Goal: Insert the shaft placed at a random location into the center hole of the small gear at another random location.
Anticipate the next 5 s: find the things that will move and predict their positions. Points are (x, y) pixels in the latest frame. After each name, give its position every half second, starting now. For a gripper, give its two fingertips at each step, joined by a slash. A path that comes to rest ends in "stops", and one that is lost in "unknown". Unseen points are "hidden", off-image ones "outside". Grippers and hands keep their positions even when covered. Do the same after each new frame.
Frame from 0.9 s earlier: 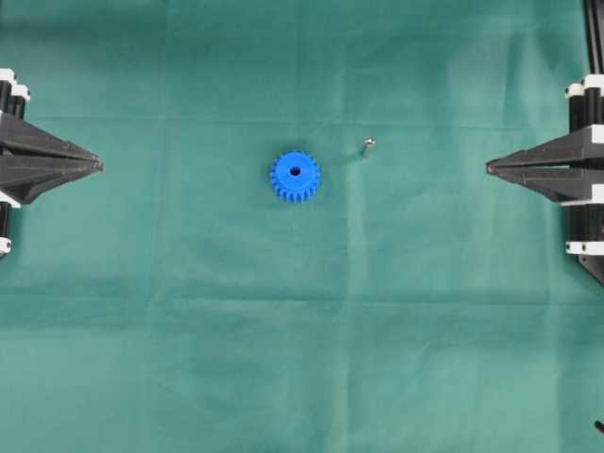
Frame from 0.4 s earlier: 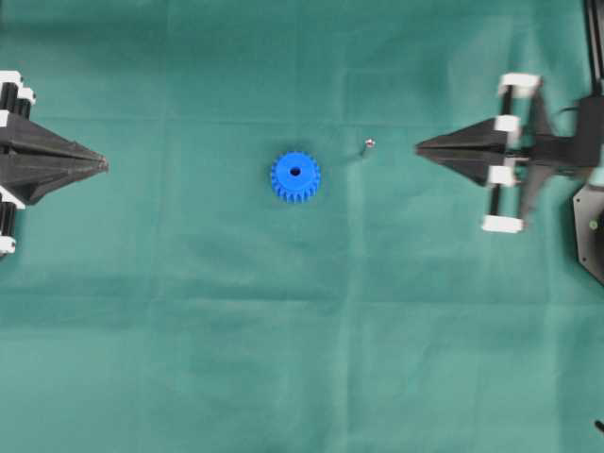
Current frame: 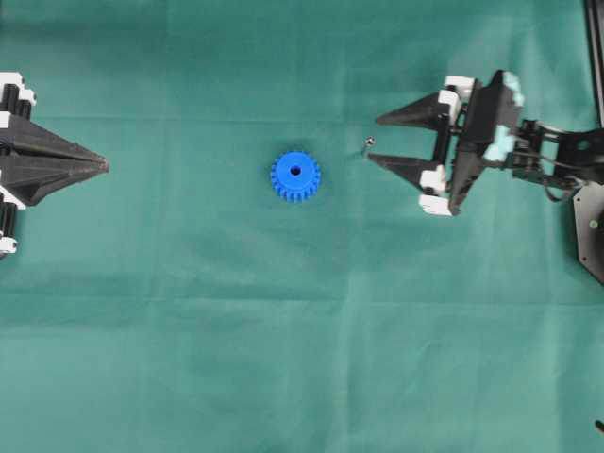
small metal shaft: (367, 147) (367, 147) (367, 141) (368, 136) (368, 133) (312, 147) (291, 154) (289, 160) (291, 161) stops
robot's right gripper: (372, 158)/(385, 114) (361, 154)/(374, 121) (365, 141)/(371, 128) (366, 136)/(371, 122) (365, 130)/(371, 115) (305, 144)/(309, 129) (281, 151)/(285, 136) (283, 159)/(287, 144) (283, 157)/(287, 142) (289, 154)/(293, 138) (288, 163)/(292, 147)

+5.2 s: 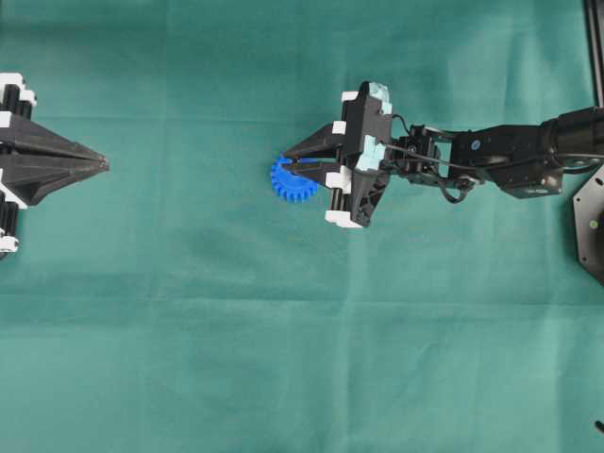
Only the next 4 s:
robot's right gripper: (288, 163)/(292, 147) (290, 170)/(293, 155) (290, 170)/(294, 156) (281, 184)/(293, 137) (284, 166)/(296, 114) (357, 178)/(365, 123) (413, 182)/(419, 125) stops

